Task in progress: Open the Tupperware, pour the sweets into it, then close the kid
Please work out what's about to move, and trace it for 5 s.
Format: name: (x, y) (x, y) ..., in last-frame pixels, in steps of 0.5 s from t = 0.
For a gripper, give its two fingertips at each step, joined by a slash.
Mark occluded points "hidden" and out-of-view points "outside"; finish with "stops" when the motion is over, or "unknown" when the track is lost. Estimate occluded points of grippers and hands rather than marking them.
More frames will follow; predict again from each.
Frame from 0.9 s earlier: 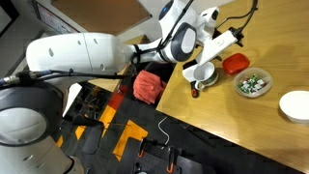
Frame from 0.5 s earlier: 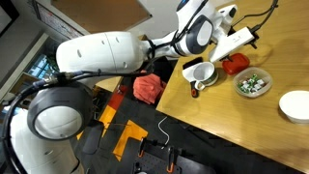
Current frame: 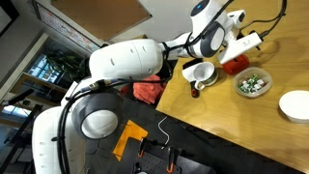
red plastic lid: (236, 63) (236, 63) (236, 63) (236, 63) (236, 63) (237, 63) (238, 63) (239, 63) (239, 63) (240, 59) (240, 57)
gripper: (258, 49)/(238, 60) (259, 49)/(239, 60) (257, 50)/(238, 60) (258, 53)/(241, 62) (261, 56)/(244, 63) (259, 59)/(244, 64) (253, 60)/(249, 62) (252, 61)/(251, 61) (252, 60)/(250, 61) (254, 52)/(252, 53) (256, 50)/(254, 51)

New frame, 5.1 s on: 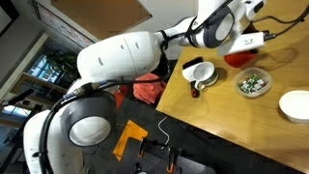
red plastic lid: (240, 57) (240, 65) (242, 76) (244, 80) (245, 79) (246, 78) (247, 79) (249, 81) (250, 82) stops
gripper: (257, 51)/(255, 52) (257, 61)/(255, 61) (265, 75)/(263, 75) (265, 77)/(262, 77) (268, 74)/(265, 74) (266, 72)/(263, 72) (266, 73)/(263, 73) (268, 76)/(266, 76) (271, 78)/(268, 78) stops

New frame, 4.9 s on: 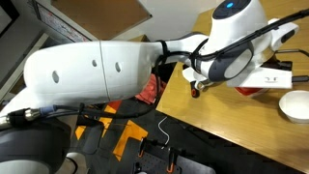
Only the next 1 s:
gripper: (272, 79)/(269, 79) (275, 79)/(264, 79) (284, 76)/(255, 77)

